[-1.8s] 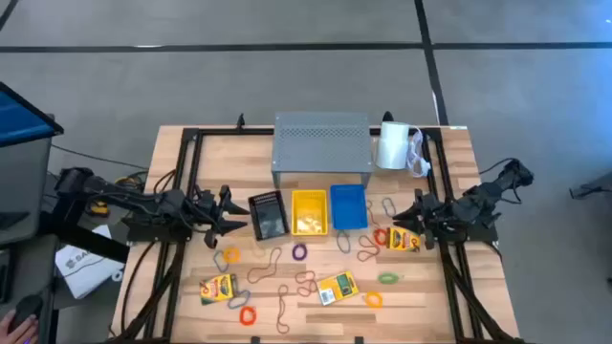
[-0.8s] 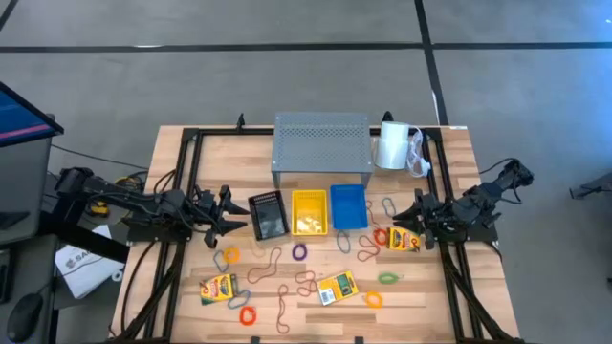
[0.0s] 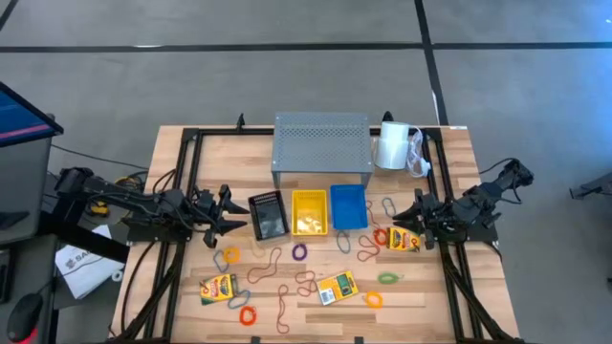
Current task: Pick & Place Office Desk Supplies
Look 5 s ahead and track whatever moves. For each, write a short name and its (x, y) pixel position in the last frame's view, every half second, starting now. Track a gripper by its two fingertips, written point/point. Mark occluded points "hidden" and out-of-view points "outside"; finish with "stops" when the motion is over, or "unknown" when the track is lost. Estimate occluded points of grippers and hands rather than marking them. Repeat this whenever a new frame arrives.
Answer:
robot's left gripper: (250, 214)/(247, 224) (250, 213)/(247, 223) (242, 205)/(239, 216) (235, 193)/(231, 202) (257, 195)/(253, 202) (262, 205)/(259, 215) (261, 206)/(259, 217) (261, 209)/(259, 219) (261, 210)/(259, 221) stops
robot's right gripper: (394, 222)/(393, 218) (394, 222)/(393, 218) (396, 212)/(395, 208) (413, 192)/(410, 190) (409, 202)/(409, 197) (410, 227)/(411, 222) (403, 243)/(404, 237) (400, 273)/(404, 258) (399, 291)/(402, 278) (398, 291)/(401, 277) (395, 282)/(398, 269)

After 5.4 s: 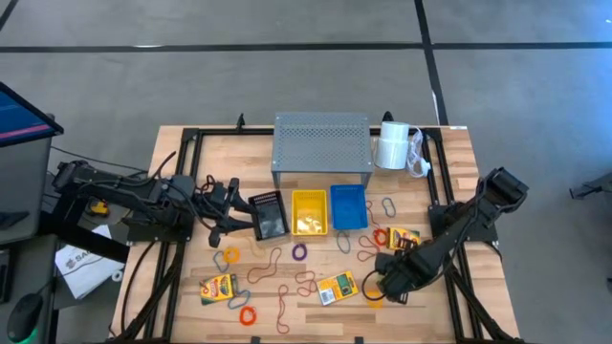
green hair tie: hidden hidden hidden hidden hidden (383, 269) (362, 219) (348, 191) (343, 192) hidden hidden
robot's left gripper: (260, 215)/(257, 226) (260, 215)/(257, 226) (260, 215)/(257, 226) (260, 215)/(257, 226) (260, 216)/(257, 226) (259, 215)/(256, 226) (261, 201)/(260, 211) stops
robot's right gripper: (394, 281)/(397, 268) (397, 283)/(400, 270) (396, 283)/(398, 272) (394, 283)/(394, 283) (392, 288)/(392, 288) (388, 271)/(388, 271) (360, 223)/(360, 223) (352, 199)/(352, 199) (351, 209)/(351, 209) (351, 214)/(351, 214) (352, 214)/(352, 214)

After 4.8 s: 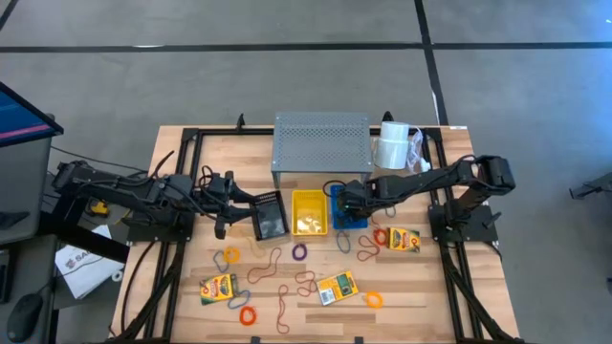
robot's right gripper: (351, 214)/(351, 214) (352, 215)/(353, 214) (347, 217)/(358, 211) (360, 199)/(369, 193) (394, 207)/(403, 202) (386, 210)/(397, 206) (386, 212)/(397, 207) (383, 215)/(395, 209) (384, 213)/(390, 209) (387, 211)/(388, 210) (389, 211)/(389, 211)

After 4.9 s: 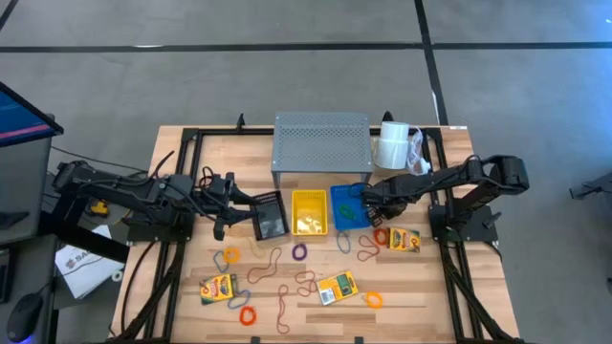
gray elastic band: hidden hidden (371, 188) (344, 198) (316, 202) hidden hidden hidden hidden (306, 224) (306, 224)
robot's right gripper: (389, 211)/(389, 211) (391, 202)/(391, 202) (370, 191)/(370, 191) (341, 201)/(341, 201) (313, 208)/(313, 208) (309, 222)/(309, 222) (310, 222)/(310, 222) (310, 221)/(310, 221) (307, 224)/(313, 218) (317, 216)/(325, 208) (368, 213)/(377, 206)

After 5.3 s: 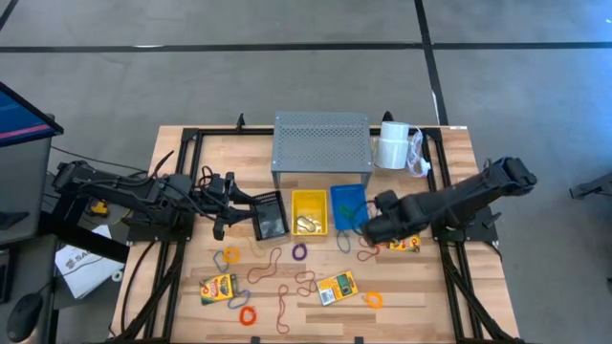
yellow crayon box: (404, 240) (404, 240) (404, 240) (404, 240) (404, 240) (404, 239) (405, 238) (405, 238) (404, 238) (398, 240) (389, 241)
robot's right gripper: (379, 224)/(389, 221) (384, 235)/(394, 235) (384, 239)/(396, 239) (384, 241)/(395, 240) (385, 237)/(396, 237) (383, 235)/(393, 234) (386, 237)/(393, 236) stops

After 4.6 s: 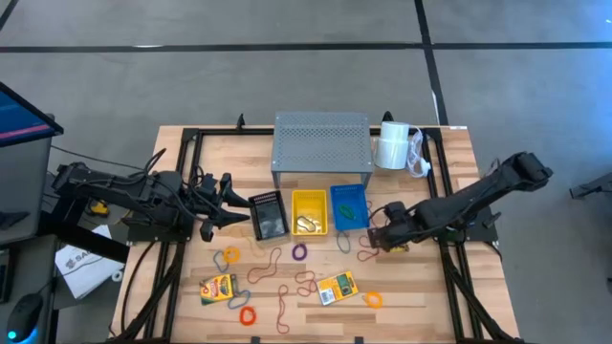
yellow crayon box: (396, 240) (387, 242) (375, 239) (357, 239) (332, 247) (314, 255) (308, 251) (305, 245) (303, 244) (300, 242) (293, 234)
robot's left gripper: (254, 207)/(251, 217) (255, 207)/(252, 218) (269, 219)/(265, 230) (286, 221)/(279, 234) (303, 233)/(292, 246) (304, 236)/(293, 249) (307, 239)/(295, 253) (310, 245)/(298, 257) (304, 251)/(303, 252) (303, 251)/(302, 252) (292, 239)/(291, 241)
robot's right gripper: (386, 237)/(386, 237) (389, 235)/(389, 235) (379, 233)/(379, 233) (359, 232)/(359, 232) (335, 245)/(335, 245) (319, 259)/(319, 259) (313, 247)/(313, 247) (311, 243)/(311, 243) (311, 243)/(311, 243) (311, 244)/(310, 241) (325, 222)/(324, 215)

